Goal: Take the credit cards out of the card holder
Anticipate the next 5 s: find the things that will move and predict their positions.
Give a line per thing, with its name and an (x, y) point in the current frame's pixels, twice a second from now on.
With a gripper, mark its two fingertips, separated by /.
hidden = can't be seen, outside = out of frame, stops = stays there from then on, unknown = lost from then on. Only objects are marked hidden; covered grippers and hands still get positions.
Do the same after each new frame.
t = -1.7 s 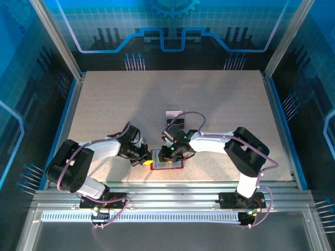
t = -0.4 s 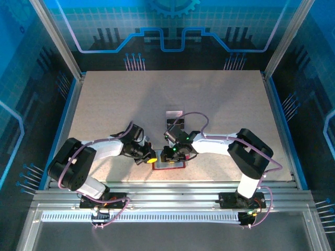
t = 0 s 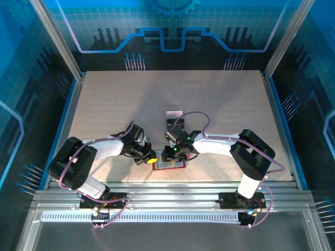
robot's left gripper: (156, 160)/(156, 160) (157, 160)/(157, 160) (156, 160)/(156, 160) (158, 158)/(158, 158) (158, 159)/(159, 158) (158, 158)/(161, 156) (159, 159)/(163, 157) (160, 159)/(164, 157) (163, 158)/(166, 156) (165, 156)/(168, 154) (173, 151)/(177, 148)
robot's right gripper: (164, 160)/(169, 160) (165, 161)/(171, 161) (165, 161)/(171, 161) (164, 161)/(171, 161) (165, 160)/(171, 161) (165, 160)/(171, 161) (165, 160)/(171, 161) (167, 160)/(172, 161) (168, 161)/(174, 162) (171, 156)/(177, 158) (184, 151)/(190, 153)

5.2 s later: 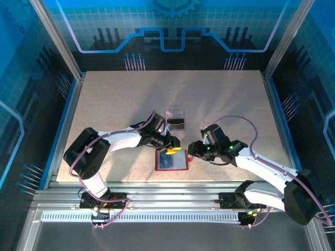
robot's left gripper: (176, 151)/(181, 149) (180, 156)/(185, 154) (180, 158)/(185, 155) (179, 158)/(184, 156) (176, 160)/(182, 157) (165, 156)/(170, 153) (154, 162)/(160, 158) (156, 159)/(161, 156) (160, 156)/(162, 155) (160, 158)/(161, 157) (160, 159)/(160, 159)
robot's right gripper: (189, 151)/(194, 153) (190, 153)/(196, 155) (188, 154)/(194, 156) (188, 153)/(194, 156) (187, 152)/(193, 154) (180, 152)/(185, 154) (171, 153)/(176, 154) (170, 153)/(175, 155) (169, 155)/(174, 157) (167, 157)/(171, 158) (167, 158)/(171, 160)

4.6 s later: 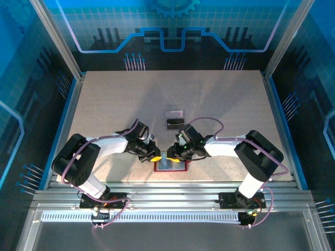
robot's left gripper: (160, 158)/(161, 158) (160, 159)/(160, 159) (160, 159)/(160, 159) (159, 159)/(160, 159) (158, 158)/(159, 157) (157, 163)/(157, 163) (157, 163)/(157, 163) (157, 163)/(157, 163) (158, 159)/(158, 159) (159, 163)/(159, 163) (157, 165)/(157, 165)

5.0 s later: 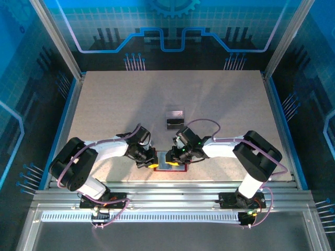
robot's right gripper: (166, 162)/(170, 163) (167, 162)/(171, 163) (168, 160)/(171, 161) (170, 159)/(174, 160) (170, 159)/(174, 160) (169, 160)/(173, 161) (169, 160)/(172, 161) (170, 161)/(172, 161) (174, 160)/(174, 160) (172, 161)/(174, 162) (170, 160)/(173, 162)

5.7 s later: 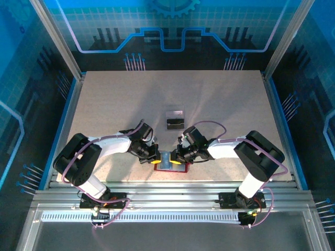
blue credit card: (166, 161) (168, 161) (172, 161) (175, 161) (174, 160) (174, 160) (174, 159) (174, 154) (174, 146) (175, 132) (175, 115)
robot's left gripper: (160, 161)/(160, 161) (160, 161)/(160, 161) (160, 161)/(160, 161) (158, 163)/(158, 163) (158, 163)/(159, 163) (158, 163)/(159, 163) (156, 164)/(157, 163) (154, 159)/(155, 158) (151, 155)/(152, 154) (147, 154)/(148, 154) (145, 154)/(146, 153)
robot's right gripper: (170, 160)/(171, 161) (172, 160)/(172, 160) (177, 160)/(177, 160) (179, 160)/(179, 160) (178, 158)/(178, 158) (175, 160)/(178, 161) (176, 160)/(177, 160) (176, 154)/(176, 154) (178, 146)/(178, 146) (179, 135)/(179, 135) (179, 113)/(179, 113)

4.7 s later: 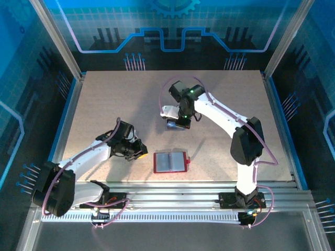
blue credit card: (176, 125) (174, 108) (175, 105) (175, 108) stops
robot's left gripper: (146, 154)/(147, 153) (145, 154)/(146, 154) (144, 156)/(145, 155) (144, 156)/(145, 155) (144, 156)/(145, 155) (146, 157)/(146, 156) (152, 159)/(152, 159) (155, 161)/(155, 161) stops
robot's right gripper: (179, 125)/(179, 125) (177, 108)/(177, 108) (178, 104)/(178, 104) (178, 107)/(178, 107) (177, 104)/(177, 101) (177, 103)/(178, 100) (175, 115)/(177, 114) (170, 143)/(172, 142) (162, 158)/(164, 158) (160, 164)/(163, 164) (162, 164)/(165, 164)

